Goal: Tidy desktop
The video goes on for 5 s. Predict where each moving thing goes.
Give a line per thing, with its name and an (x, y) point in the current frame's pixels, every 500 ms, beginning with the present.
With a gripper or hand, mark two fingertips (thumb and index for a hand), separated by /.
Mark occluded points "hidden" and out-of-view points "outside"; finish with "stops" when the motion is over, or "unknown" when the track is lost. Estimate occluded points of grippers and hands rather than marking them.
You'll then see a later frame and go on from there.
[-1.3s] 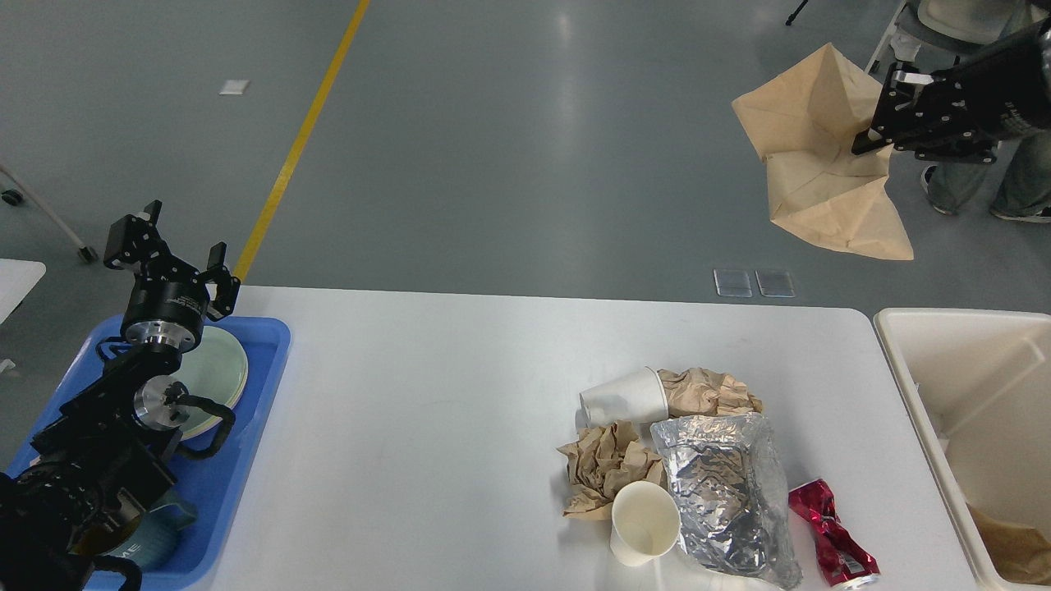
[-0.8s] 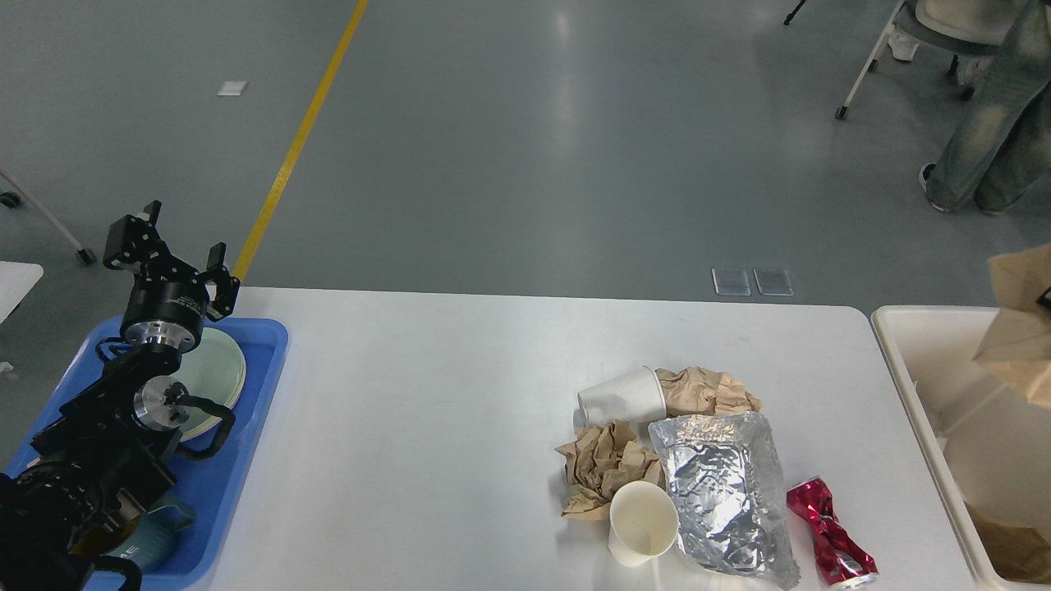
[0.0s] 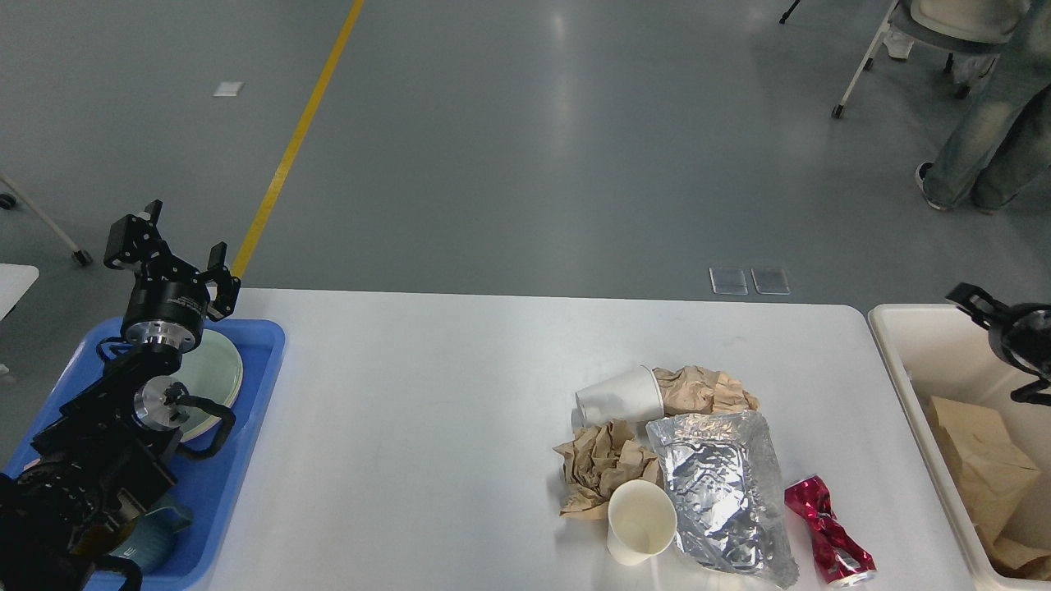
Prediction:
silver foil tray: (724, 496) (724, 496) (724, 496) (724, 496) (727, 497) (726, 497) (731, 492) (752, 427) (781, 368) (798, 271) (927, 236)
small crumpled brown paper: (708, 397) (708, 397) (708, 397) (708, 397) (708, 397) (708, 397) (708, 392) (679, 350) (662, 328) stops
robot's right gripper: (965, 292)/(1025, 336) (758, 227)/(825, 253) (731, 295)/(805, 314) (768, 419)/(835, 438) (755, 424)/(819, 440) (750, 449)/(775, 455) (762, 449)/(762, 449) (779, 388)/(779, 388) (823, 338)/(823, 338) (842, 224)/(842, 224) (992, 222)/(992, 222)

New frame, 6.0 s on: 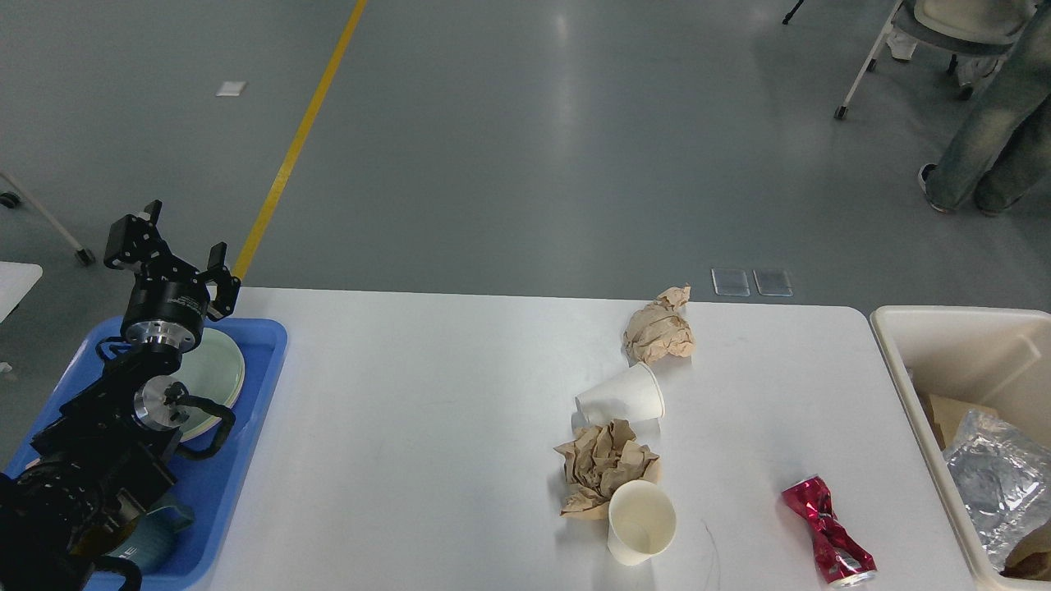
white paper cup: (624, 397) (625, 400) (626, 401) (626, 401) (626, 401) (626, 401) (625, 403) (621, 405) (639, 358) (680, 222) (838, 191)
robot's right gripper: outside (831, 203)/(891, 233) (676, 185)/(749, 206) (650, 286)/(713, 316) (612, 365)/(651, 412) (642, 367)/(675, 416) (634, 363)/(660, 414) (638, 397)/(638, 397) (659, 371)/(659, 371) (706, 202)/(706, 202) (855, 157)/(855, 157)

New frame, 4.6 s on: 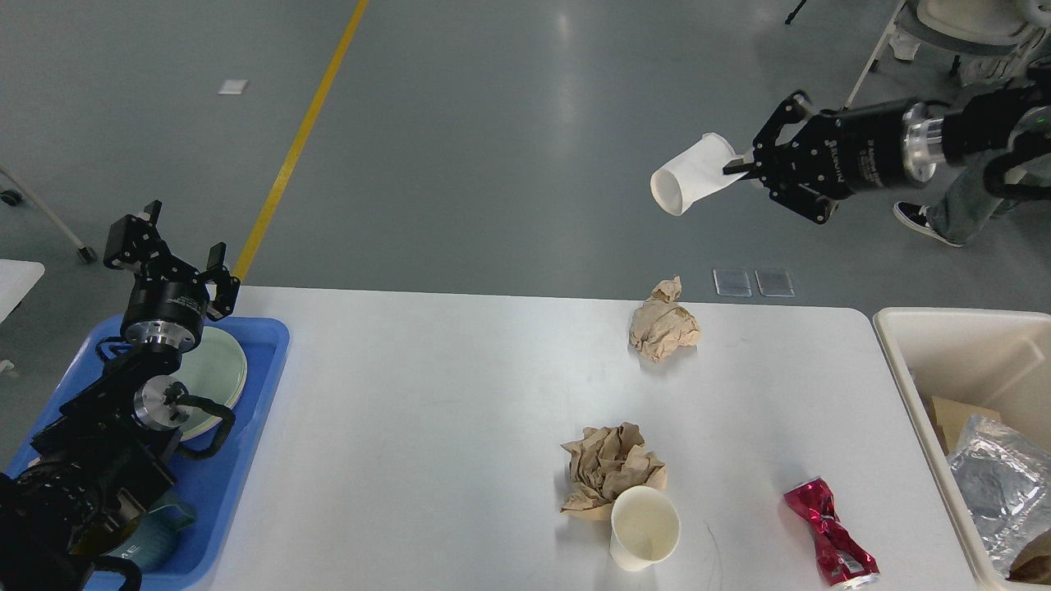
white paper cup: (695, 174) (895, 198) (1036, 409) (1011, 528) stops
large crumpled brown paper: (613, 469) (613, 469) (613, 469) (613, 469) (613, 469) (613, 469) (613, 469) (612, 470) (602, 471) (594, 449) (656, 284)
robot's right gripper: (733, 146)/(733, 146) (930, 196)/(930, 196) outside (1001, 341)/(1038, 403) (775, 269)/(841, 291) (645, 357)/(723, 356) (618, 420)/(686, 429) (601, 456)/(664, 474) (623, 460)/(623, 460) (624, 444)/(624, 444) (686, 249)/(686, 249)

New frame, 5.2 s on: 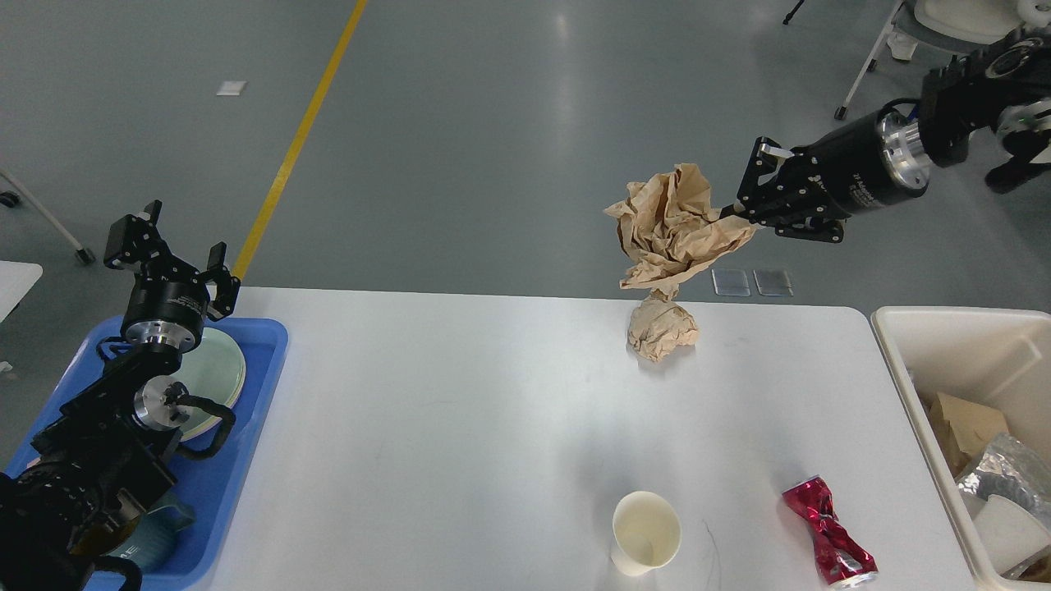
large crumpled brown paper: (677, 228) (957, 240) (1040, 446) hidden hidden hidden hidden hidden hidden hidden hidden
white paper cup: (647, 534) (647, 534) (647, 534) (647, 534) (647, 534) (647, 534) (647, 534) (647, 534) (647, 534) (651, 524) (661, 459)
robot's right gripper: (718, 210)/(718, 210) (1006, 244)/(1006, 244) outside (1027, 322)/outside (795, 258)/(863, 278) (725, 391)/(806, 402) (711, 470)/(787, 489) (669, 512)/(741, 530) (655, 528)/(725, 548) (679, 526)/(679, 526) (674, 489)/(674, 489)

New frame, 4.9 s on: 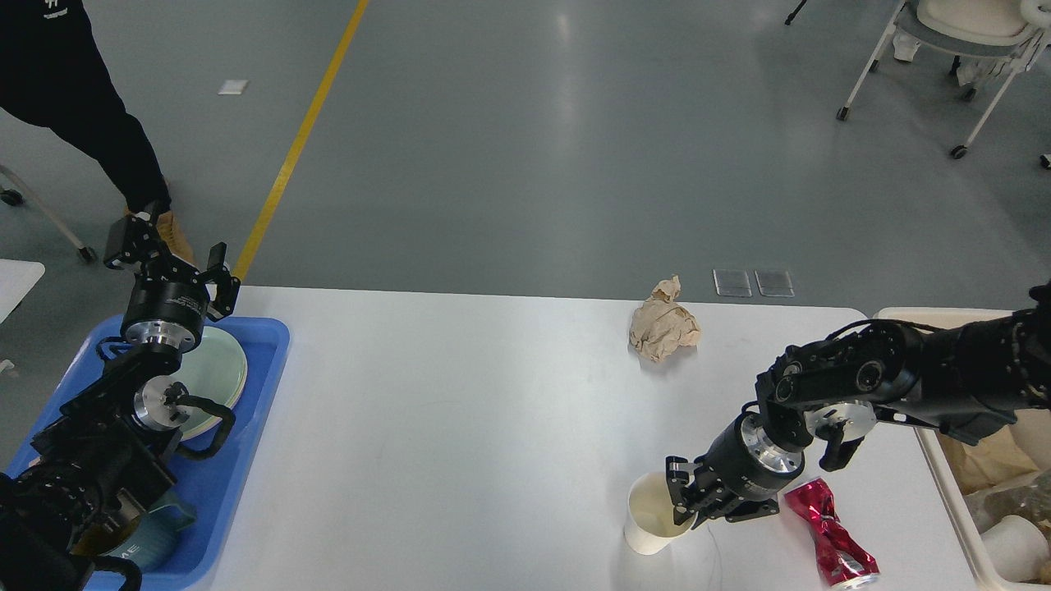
white paper cup: (657, 512) (705, 309) (849, 210) (1030, 297) hidden hidden hidden hidden hidden hidden hidden
hand on the right: outside outside outside outside outside outside (92, 67)/(105, 66) (58, 74)/(75, 82) (23, 49)/(38, 53) outside outside
robot's right gripper: (675, 515)/(675, 515) (717, 326)/(717, 326) (858, 158)/(858, 158) outside (1024, 378)/outside (900, 178)/(966, 210) (692, 187)/(767, 206) (690, 245)/(757, 264) (666, 293)/(722, 317) (652, 296)/(701, 325) (667, 312)/(712, 346)

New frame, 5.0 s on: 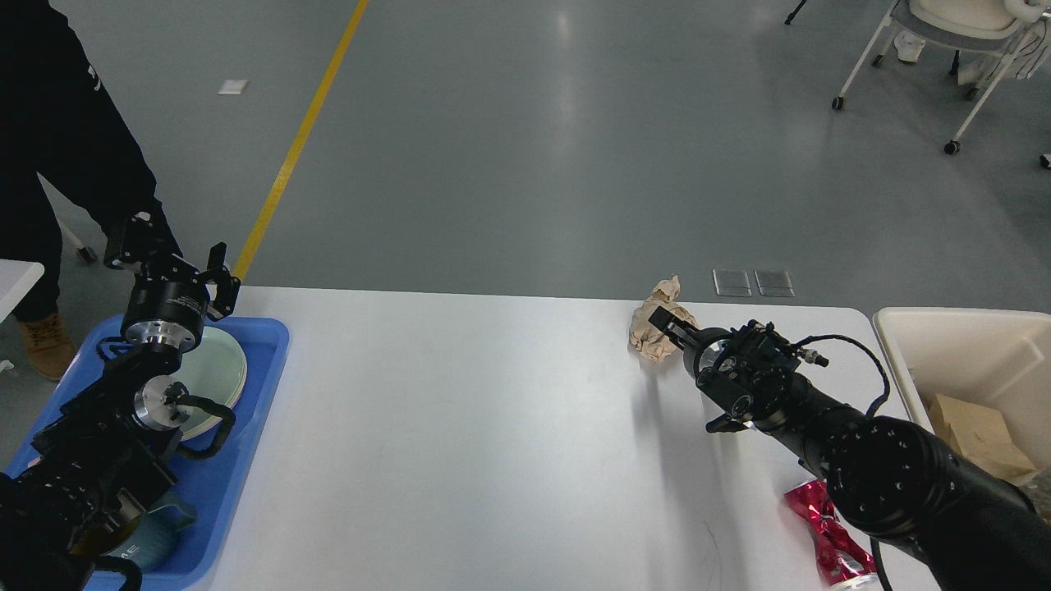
small crumpled brown paper: (663, 325) (663, 325) (663, 325) (665, 331) (668, 350) (669, 348) (675, 307) (711, 221) (844, 260) (1048, 440) hidden
hand on the left: outside outside outside (92, 140)/(96, 152) (165, 86)/(172, 101) (131, 53)/(135, 64) outside outside outside outside outside
hand on the right: outside outside outside (563, 207)/(574, 233) (363, 190)/(381, 198) (162, 178)/(177, 181) (66, 105)/(81, 100) outside outside outside outside
robot's right gripper: (668, 312)/(712, 346) (662, 314)/(703, 346) (664, 322)/(690, 342) (659, 316)/(703, 350) (660, 326)/(705, 361) (683, 353)/(683, 353) (693, 300)/(693, 300) (681, 191)/(681, 191) (911, 218)/(911, 218) (1043, 391)/outside (996, 372)/outside

